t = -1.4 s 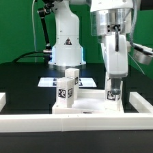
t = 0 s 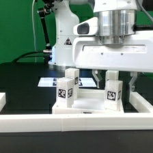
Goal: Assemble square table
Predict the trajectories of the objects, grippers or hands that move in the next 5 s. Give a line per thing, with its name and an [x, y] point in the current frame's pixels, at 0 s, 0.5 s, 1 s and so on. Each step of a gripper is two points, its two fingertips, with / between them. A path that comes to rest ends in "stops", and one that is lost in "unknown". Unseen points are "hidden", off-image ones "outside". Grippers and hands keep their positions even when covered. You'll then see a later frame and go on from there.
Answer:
white tagged table leg: [113, 96] [114, 96] [114, 96] [117, 95] [120, 95] [122, 95] [123, 95] [123, 95] [123, 95] [123, 95] [121, 95]
white square tabletop with attached legs: [88, 99] [90, 100] [90, 100] [92, 100] [94, 101] stops
gripper: [102, 88]/[129, 91] [109, 89]/[121, 90] [110, 89]/[120, 91] [115, 89]/[120, 91] [123, 88]/[121, 91] [125, 88]/[122, 92] [123, 86]/[124, 94] [118, 87]/[131, 94] [112, 87]/[137, 91] [108, 88]/[137, 90] [115, 89]/[128, 90]

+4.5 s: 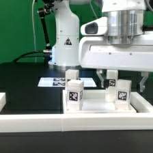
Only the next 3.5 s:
white tagged table leg: [123, 95] [121, 95] [122, 95] [126, 95] [129, 95] stops
white square tabletop with attached legs: [96, 101] [95, 101] [95, 101] [99, 101] [102, 100] stops
gripper: [108, 88]/[137, 90] [115, 89]/[128, 90] [116, 88]/[128, 90] [122, 87]/[129, 90] [128, 87]/[129, 90] [128, 87]/[127, 90] [124, 85]/[127, 93] [112, 84]/[125, 91]

